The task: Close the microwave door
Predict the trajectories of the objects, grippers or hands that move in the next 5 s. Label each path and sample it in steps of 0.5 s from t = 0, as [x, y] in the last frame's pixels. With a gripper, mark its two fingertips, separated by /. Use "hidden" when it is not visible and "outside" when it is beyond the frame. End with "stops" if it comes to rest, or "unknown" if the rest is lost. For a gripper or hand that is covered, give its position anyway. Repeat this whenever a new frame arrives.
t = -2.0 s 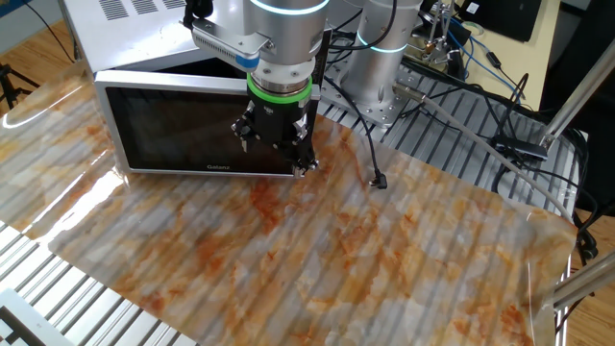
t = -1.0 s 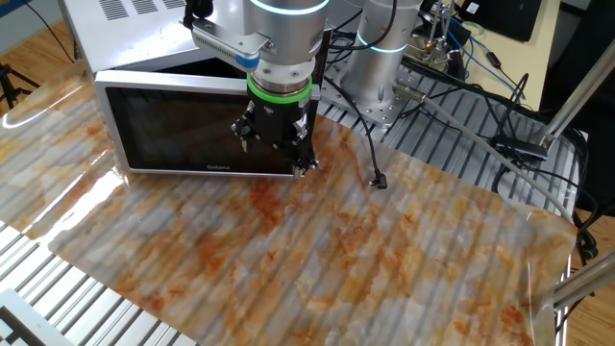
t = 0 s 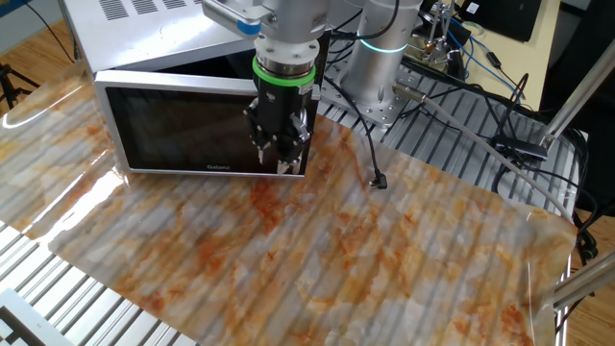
gripper: [284, 169]/[266, 158] [274, 166]/[274, 166] stops

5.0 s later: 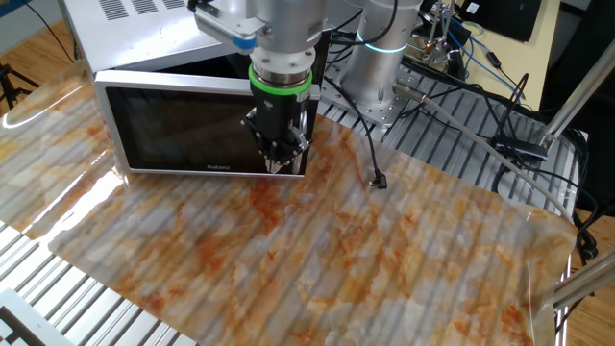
gripper: [276, 166]/[276, 166] [272, 170]/[272, 170] [264, 180]/[264, 180] [262, 181]/[262, 181] [267, 167]/[267, 167] [274, 163]/[274, 163] [279, 151]/[279, 151] [281, 141]/[281, 141] [280, 133]/[280, 133] stops

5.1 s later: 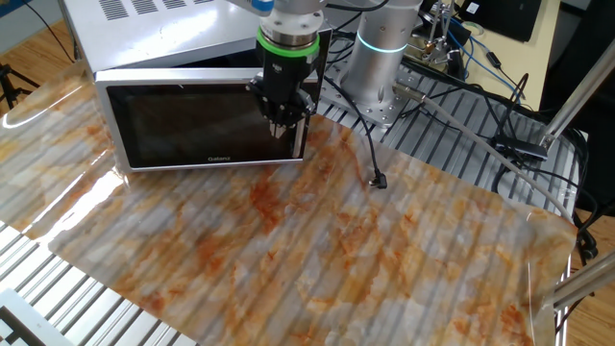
black and silver microwave door: [210, 117] [210, 117] [210, 117] [210, 117] [210, 116] [209, 113] [208, 110] [205, 107] [202, 103] stops
gripper: [279, 131]/[279, 131] [279, 132]/[279, 132] [279, 131]/[279, 131] [279, 131]/[279, 131] [280, 128]/[280, 128] [282, 116]/[282, 116] [278, 105]/[278, 105] [275, 99]/[275, 99] [269, 90]/[269, 90] [267, 83]/[267, 83] [266, 80]/[266, 80]

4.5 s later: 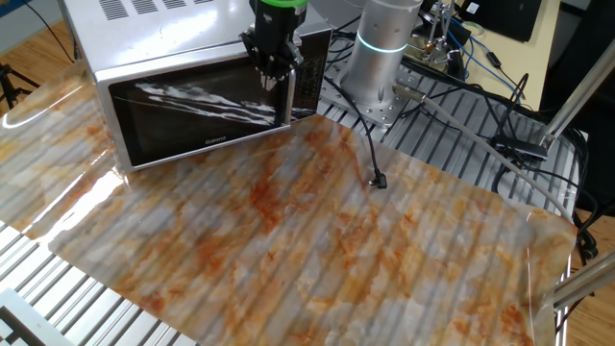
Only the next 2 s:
gripper: [268, 84]/[268, 84] [265, 80]/[265, 80] [271, 80]/[271, 80] [271, 98]/[271, 98] [271, 110]/[271, 110]

